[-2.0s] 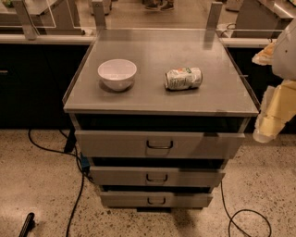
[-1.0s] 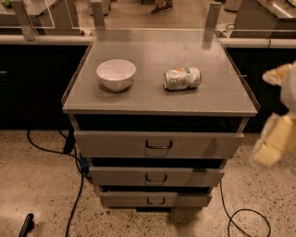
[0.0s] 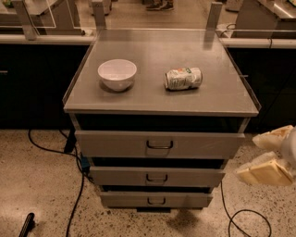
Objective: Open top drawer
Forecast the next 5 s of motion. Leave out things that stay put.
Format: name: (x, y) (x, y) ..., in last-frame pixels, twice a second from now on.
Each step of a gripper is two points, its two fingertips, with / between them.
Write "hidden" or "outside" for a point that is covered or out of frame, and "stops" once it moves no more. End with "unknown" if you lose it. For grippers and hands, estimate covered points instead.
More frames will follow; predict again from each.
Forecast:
white robot gripper with yellow fingers: (253, 140)/(236, 173) (240, 156)/(235, 166) (219, 178)/(216, 181) (210, 181)/(207, 184) (201, 184)/(198, 187) (193, 182)/(190, 184) (188, 168)/(184, 171) (185, 148)/(182, 151) (184, 124)/(180, 126) (184, 132)/(180, 134) (185, 131)/(181, 133)

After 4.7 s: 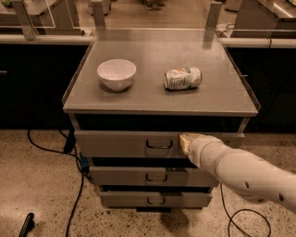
gray drawer with metal handle: (159, 143) (159, 143) (159, 143) (159, 143) (159, 143) (159, 143) (159, 143) (159, 145) (159, 147) (159, 150) (159, 153)
white robot gripper with yellow fingers: (184, 134)/(180, 136) (186, 130)/(182, 132) (187, 126)/(183, 127) (188, 123)/(184, 124) (186, 122)/(182, 124) (186, 122)/(182, 124) (186, 123)/(182, 124) (187, 125)/(182, 127) (187, 128)/(183, 130) (188, 131)/(184, 132) (190, 135)/(186, 136)

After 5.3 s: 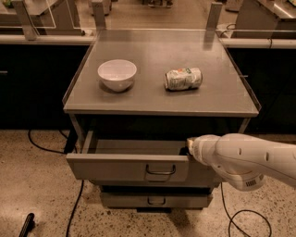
gray drawer with metal handle: (159, 155) (159, 157) (160, 159) (159, 160) (159, 161) (159, 163) (159, 168) stops
white robot gripper with yellow fingers: (191, 139)/(187, 140) (194, 140)/(190, 142) (198, 147)/(194, 149) (197, 150)/(193, 152) (197, 152)/(193, 153) (200, 153)/(196, 155) (205, 153)/(201, 155) (218, 152)/(214, 154) (225, 150)/(216, 154) (230, 148)/(213, 153) (234, 145)/(210, 153)

